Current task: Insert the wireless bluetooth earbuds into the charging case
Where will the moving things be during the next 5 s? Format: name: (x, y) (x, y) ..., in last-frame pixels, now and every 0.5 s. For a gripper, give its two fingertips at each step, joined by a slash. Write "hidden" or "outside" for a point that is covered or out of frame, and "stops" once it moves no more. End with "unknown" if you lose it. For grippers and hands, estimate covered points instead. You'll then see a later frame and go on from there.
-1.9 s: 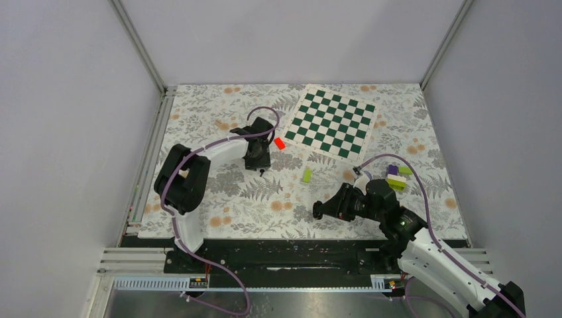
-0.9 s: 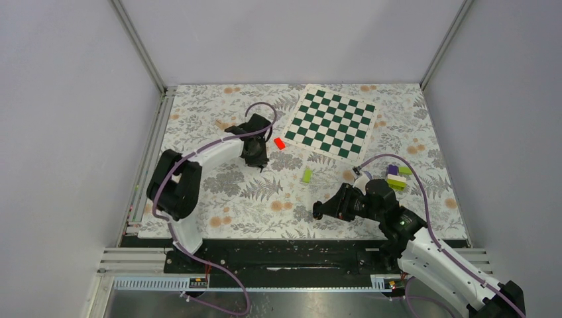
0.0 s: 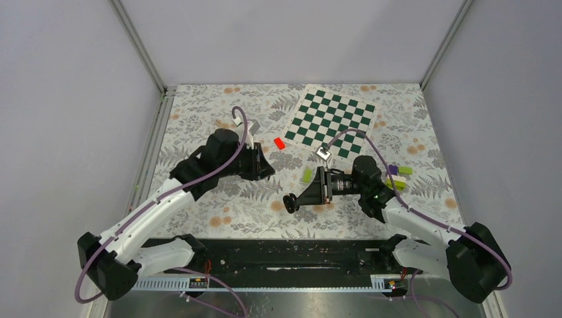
black charging case: (291, 203) (284, 197) (281, 193) (282, 191) (282, 190) (281, 187) stops
black earbud: (273, 173) (277, 179) (279, 182) (280, 182) (280, 181) stops
robot's left gripper: (270, 170)/(274, 170) (275, 178)/(278, 179) (279, 178)/(282, 179) stops
robot's right gripper: (294, 202)/(294, 202) (290, 197)/(289, 198) (287, 190)/(286, 192) (288, 190)/(286, 192) (287, 186)/(286, 189) (286, 184)/(285, 187) (285, 179)/(284, 182) stops

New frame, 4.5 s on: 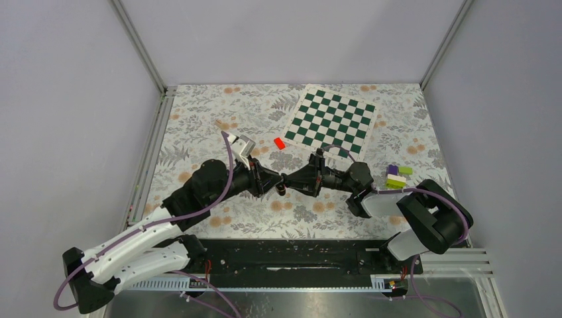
black earbud: (282, 177) (283, 177) (284, 177) (284, 177) (284, 176) (285, 174) (285, 173) (285, 173) (285, 174) (286, 186) (288, 193)

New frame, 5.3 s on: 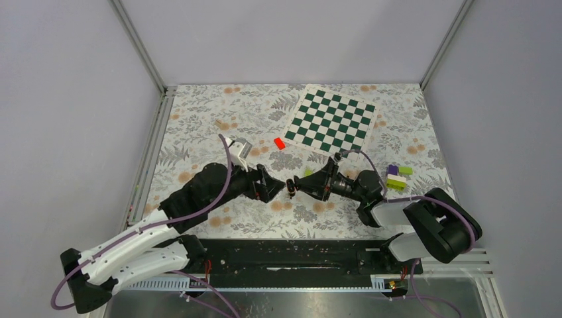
black charging case: (292, 187) (310, 204) (333, 206) (336, 211) (336, 211) (336, 211) (335, 211) (324, 202) (306, 190) (300, 187) (299, 183)
black earbud: (290, 194) (290, 194) (290, 194) hidden hidden hidden hidden hidden (283, 179) (288, 180) (292, 179)
robot's left gripper: (266, 174)/(285, 183) (263, 190)/(284, 189) (274, 203)/(291, 200) (284, 199)/(294, 197) (285, 195)/(292, 193) (286, 194)/(291, 194) (288, 193)/(289, 193) (286, 177)/(287, 177) (282, 180)/(283, 180) (288, 178)/(288, 179) (290, 179)/(291, 179)
robot's right gripper: (297, 180)/(296, 185) (311, 199)/(314, 202) (334, 209)/(338, 210) (334, 210)/(339, 211) (334, 209)/(339, 211) (334, 209)/(339, 211) (334, 210)/(338, 211) (322, 200)/(326, 202) (308, 187)/(310, 189) (303, 183)/(303, 185) (304, 179)/(302, 181)

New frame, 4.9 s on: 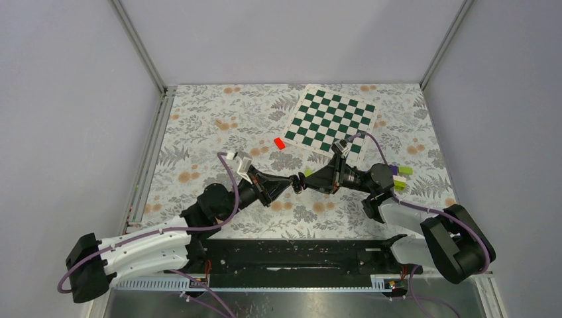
robot's left gripper: (290, 179)/(291, 179) (289, 176)/(290, 176) (291, 172)/(291, 173) (293, 173)/(293, 174) (293, 173)/(294, 174) (293, 175)/(294, 176) (293, 176)/(294, 177) (297, 173)/(298, 175) (296, 171)/(301, 179) (293, 168)/(302, 181) (286, 160)/(304, 182)

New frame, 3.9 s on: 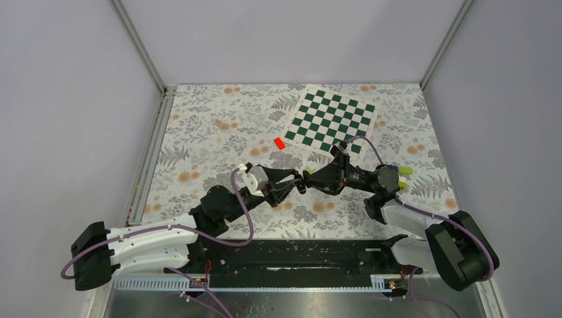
robot's left gripper: (296, 171)/(301, 178) (294, 169)/(302, 181) (287, 161)/(304, 182) (288, 160)/(307, 183) (283, 160)/(303, 181) (289, 158)/(307, 175) (298, 173)/(314, 190) (291, 171)/(307, 188) (292, 175)/(308, 191) stops

